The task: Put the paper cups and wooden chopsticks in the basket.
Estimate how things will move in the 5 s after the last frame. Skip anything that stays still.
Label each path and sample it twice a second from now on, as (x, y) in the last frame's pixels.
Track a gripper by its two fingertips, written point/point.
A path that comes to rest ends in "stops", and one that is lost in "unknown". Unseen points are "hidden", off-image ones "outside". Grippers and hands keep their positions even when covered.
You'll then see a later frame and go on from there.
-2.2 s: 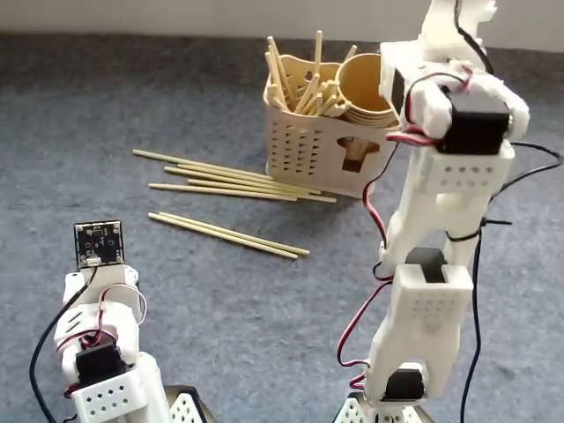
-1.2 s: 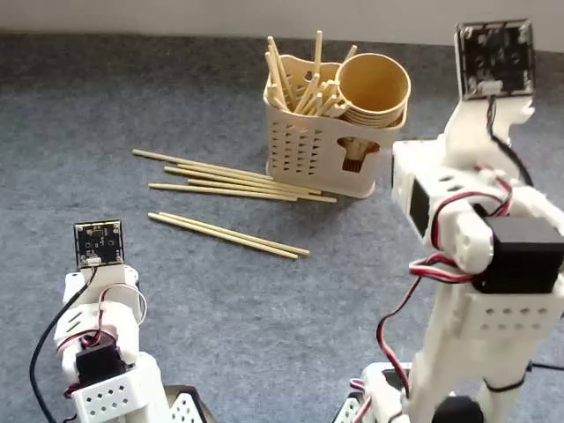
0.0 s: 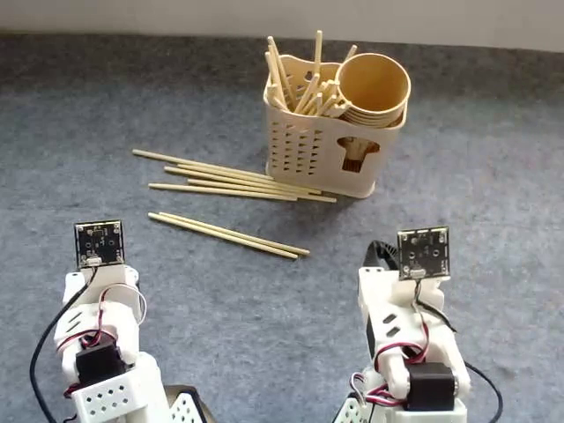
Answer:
wooden chopstick: (222, 235) (222, 235) (222, 235) (222, 235) (222, 235) (222, 235) (219, 250) (216, 263) (215, 269) stops
wooden chopstick: (234, 233) (234, 233) (234, 233) (234, 233) (234, 233) (234, 233) hidden hidden (232, 217) stops
left gripper: (99, 286)/(107, 286) (93, 236)/(102, 238) (123, 240)/(131, 244) (159, 231)/(168, 244) (195, 222)/(204, 243) (216, 218)/(225, 250) (217, 220)/(225, 254) (217, 216)/(224, 247) (220, 211)/(227, 240) (232, 243)/(237, 260) (237, 242)/(241, 250)
right gripper: (375, 243)/(388, 247) (362, 278)/(373, 279) (362, 278)/(373, 278) (365, 277)/(375, 278) stops

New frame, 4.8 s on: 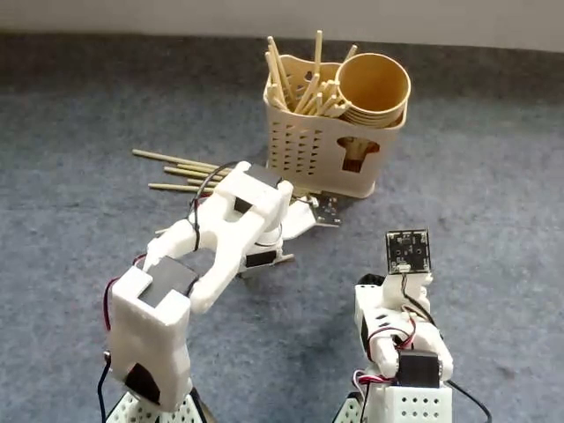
wooden chopstick: (219, 271) hidden hidden hidden hidden hidden hidden (291, 118) stops
left gripper: (240, 263)/(242, 271) (234, 211)/(238, 219) (257, 114)/(265, 119) (295, 2)/(306, 3) (307, 22)/(324, 25) (286, 59)/(312, 69) (249, 130)/(275, 153) (228, 185)/(246, 214) (225, 206)/(243, 237) (223, 207)/(240, 237) (220, 204)/(236, 234)

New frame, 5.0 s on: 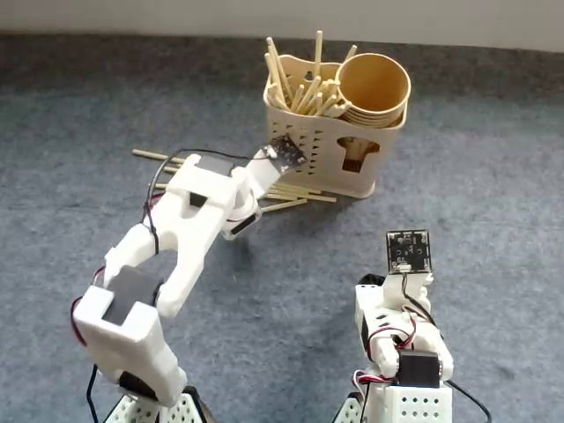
wooden chopstick: (232, 217) (232, 217) (229, 223) (227, 226) (224, 228) (220, 245) (229, 227) (228, 173) (221, 104) (249, 72) (261, 56)
wooden chopstick: (262, 190) (262, 190) (262, 190) (262, 190) (254, 188) (251, 198) (253, 202) stops
left gripper: (220, 204)/(236, 234) (221, 201)/(237, 232) (209, 201)/(224, 230) (200, 207)/(215, 238) (201, 228)/(210, 243) (198, 252)/(204, 261) (196, 246)/(202, 253) (199, 198)/(206, 204) (209, 118)/(217, 122) (245, 65)/(256, 70) (257, 41)/(269, 46)

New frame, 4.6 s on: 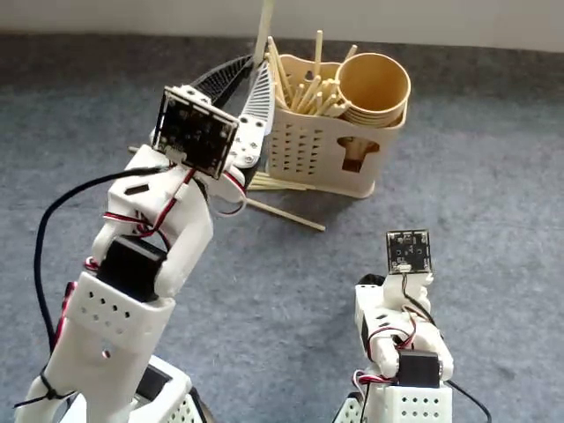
wooden chopstick: (291, 118) (291, 118) (291, 118) (291, 118) (294, 114) (300, 108) stops
wooden chopstick: (256, 67) (262, 53) (267, 40) (267, 38) (280, 45) (300, 55) stops
left gripper: (254, 56)/(265, 62) (258, 38)/(270, 42) (263, 19)/(274, 22) (258, 17)/(270, 19) (254, 27)/(272, 27) (235, 49)/(261, 48) (189, 73)/(212, 70) (144, 97)/(164, 92) (175, 123)/(200, 126) (180, 155)/(205, 160) (181, 169)/(203, 178)

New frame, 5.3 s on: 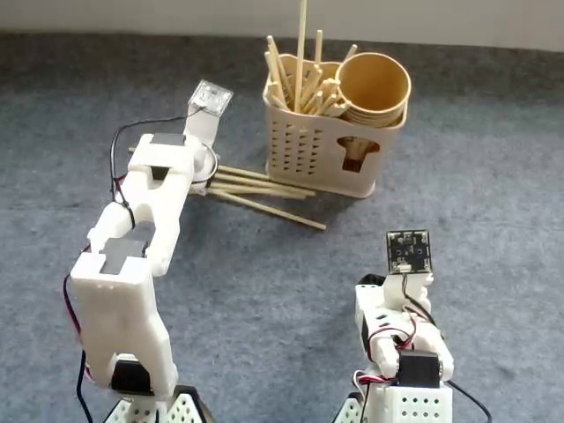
wooden chopstick: (198, 163) (198, 163) (198, 163) (195, 203) (195, 226) stops
wooden chopstick: (244, 181) (243, 187) (243, 187) (243, 212) (245, 224) stops
wooden chopstick: (233, 187) (231, 206) (231, 206) (229, 218) (228, 225) stops
wooden chopstick: (254, 204) (252, 212) (252, 212) (250, 224) (249, 230) stops
wooden chopstick: (212, 190) (212, 198) (212, 198) (212, 213) stops
left gripper: (182, 178)/(202, 189) (179, 159)/(199, 169) (186, 156)/(206, 165) (180, 191)/(197, 201) (182, 210)/(200, 221) (159, 232)/(177, 241) (128, 256)/(147, 261) (105, 277)/(125, 279) (113, 286)/(132, 289) stops
right gripper: (368, 277)/(379, 278) (368, 277)/(379, 278) (368, 277)/(379, 278) (368, 277)/(379, 278) (368, 277)/(379, 278) (368, 277)/(379, 278) (368, 277)/(379, 278) (369, 277)/(379, 278) (370, 277)/(381, 278) (351, 234)/(360, 232) (294, 234)/(307, 228)

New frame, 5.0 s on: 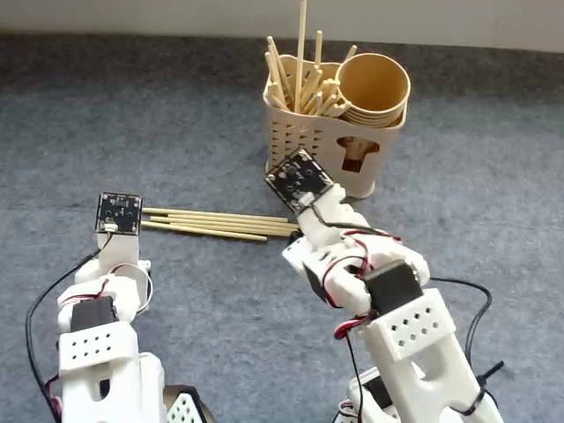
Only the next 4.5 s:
wooden chopstick: (245, 222) (245, 222) (245, 222) (246, 224) (248, 236) (264, 234) (271, 235) (269, 238) (270, 220) (263, 182)
wooden chopstick: (227, 226) (227, 226) (227, 225) (228, 226) (233, 235) (238, 237) (242, 255) (241, 263) stops
wooden chopstick: (248, 231) (248, 231) (248, 231) (249, 231) (253, 237) (256, 238) stops
wooden chopstick: (211, 214) (211, 214) (211, 214) (211, 216) (211, 225) stops
right gripper: (294, 234)/(307, 228) (259, 230)/(274, 217) (244, 233)/(260, 217) (246, 239)/(260, 222) (253, 244)/(259, 236) (264, 238)/(269, 231) (264, 236)/(270, 230) (264, 240)/(269, 234) (265, 222)/(271, 217) (260, 186)/(268, 182)

